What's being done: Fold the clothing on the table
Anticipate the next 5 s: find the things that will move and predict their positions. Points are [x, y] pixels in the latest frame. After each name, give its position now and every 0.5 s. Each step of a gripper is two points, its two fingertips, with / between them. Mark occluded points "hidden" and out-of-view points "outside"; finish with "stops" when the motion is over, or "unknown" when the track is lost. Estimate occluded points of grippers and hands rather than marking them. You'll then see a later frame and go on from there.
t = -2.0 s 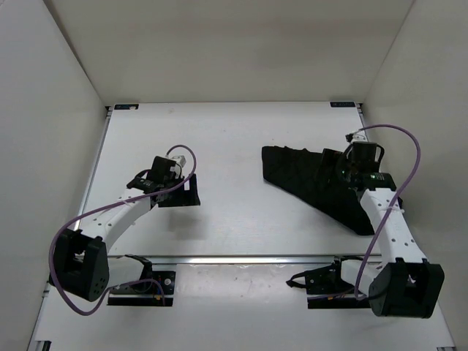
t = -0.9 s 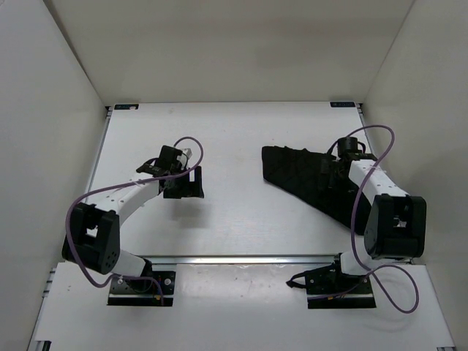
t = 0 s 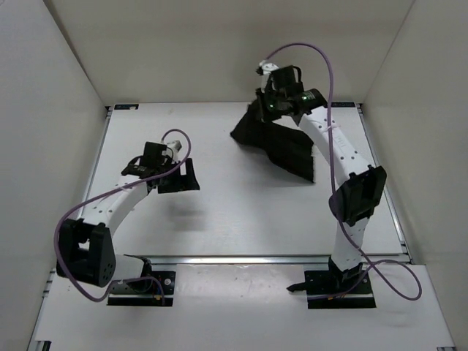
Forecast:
black pleated skirt: [277, 142] [253, 172] [252, 202] [227, 198] [214, 196] [218, 193] [236, 161] [262, 93] [259, 182] [258, 214] [258, 213]
robot's left gripper: [178, 189]/[199, 187] [171, 171]/[192, 170] [199, 187]/[218, 187] [214, 214]/[230, 209] [210, 217]/[225, 207] [221, 207]/[221, 207] [220, 143]/[220, 143] [209, 117]/[209, 117] [192, 210]/[210, 205] [203, 206]/[208, 205] [222, 200]/[222, 200]
robot's right gripper: [258, 117]/[260, 117] [301, 149]/[303, 149] [283, 199]/[285, 199] [248, 190]/[249, 190] [252, 190]/[253, 190] [253, 185]/[255, 185] [282, 141]/[283, 141] [298, 124]/[300, 124] [286, 201]/[305, 202] [293, 208]/[295, 208] [285, 197]/[286, 197]

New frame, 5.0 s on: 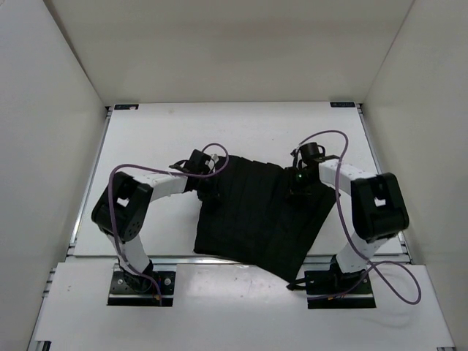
black pleated skirt: [258, 214] [250, 178] [241, 170] [241, 170] [241, 170] [242, 169] [244, 169] [247, 169] [246, 169] [244, 164] [246, 97]
robot's left gripper: [221, 201]/[221, 201] [212, 169]/[212, 169] [199, 166]/[215, 163] [176, 195]/[194, 190] [179, 203]/[194, 196] [180, 202]/[194, 195] [181, 203]/[195, 197] [190, 204]/[199, 200] [197, 206]/[197, 206] [199, 201]/[200, 201] [201, 84]/[201, 84]
robot's right gripper: [286, 198]/[287, 199] [272, 151]/[273, 151] [289, 143]/[307, 144] [268, 203]/[288, 202] [264, 215]/[279, 219] [259, 223]/[270, 228] [268, 222]/[269, 223] [281, 220]/[282, 221] [285, 217]/[286, 217] [290, 196]/[291, 196] [305, 72]/[306, 72]

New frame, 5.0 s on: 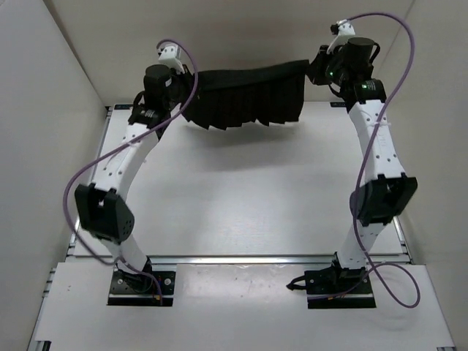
black pleated skirt: [246, 96] [237, 178] [234, 185] [234, 126] [243, 126] [241, 174] [249, 156] [248, 154] [241, 171] [236, 150] [234, 151]
robot's left gripper: [200, 83]/[201, 83] [193, 200]/[193, 200] [189, 187]/[190, 186] [202, 119]/[202, 119] [199, 162]/[199, 162] [195, 162]/[195, 162] [206, 146]/[206, 146] [196, 141]/[196, 141] [196, 164]/[196, 164] [197, 144]/[213, 140] [186, 152]/[206, 148]
robot's right gripper: [305, 72]/[306, 72] [294, 211]/[295, 211] [287, 188]/[288, 189] [291, 112]/[292, 112] [295, 156]/[296, 156] [289, 171]/[290, 171] [293, 146]/[294, 147] [292, 149]/[293, 149] [291, 176]/[292, 176] [280, 137]/[294, 142] [283, 147]/[301, 151]

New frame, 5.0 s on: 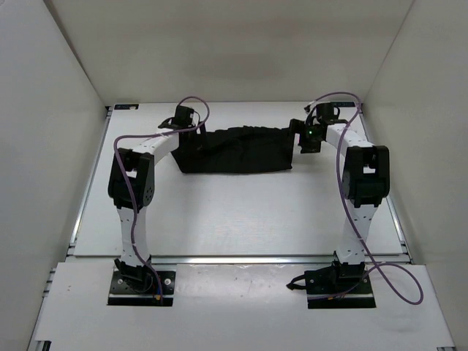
black pleated skirt: [234, 151] [232, 151] [230, 152] [230, 152] [231, 154] [241, 167] [252, 180] [256, 184] [256, 183] [255, 183] [250, 183]
robot's left gripper: [186, 152]/[206, 148] [171, 135]/[190, 127] [191, 151]/[194, 151] [186, 158]/[186, 158] [192, 163]/[192, 163] [211, 176]/[211, 176] [238, 196]/[238, 196] [253, 199]/[253, 199] [242, 190]/[242, 190] [218, 190]/[218, 190] [216, 199]/[216, 199]
robot's right gripper: [283, 148]/[301, 152] [281, 150]/[298, 154] [280, 143]/[297, 145] [278, 149]/[288, 150] [282, 151]/[283, 151] [283, 151]/[284, 151] [261, 170]/[262, 170] [250, 180]/[251, 179] [253, 194]/[254, 193] [246, 179]/[247, 179] [231, 188]/[236, 187]

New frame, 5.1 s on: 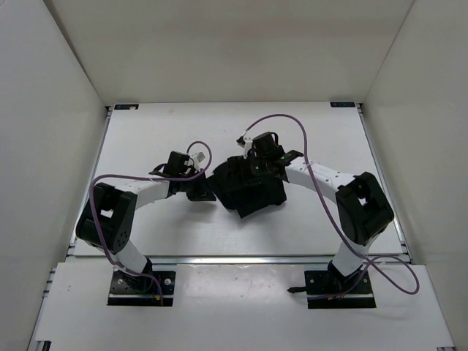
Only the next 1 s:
robot's left gripper: [215, 199]/[215, 199] [215, 187]/[215, 187] [240, 192]/[240, 192]
robot's right gripper: [224, 189]/[241, 185] [265, 155]/[273, 155] [269, 186]/[270, 186]

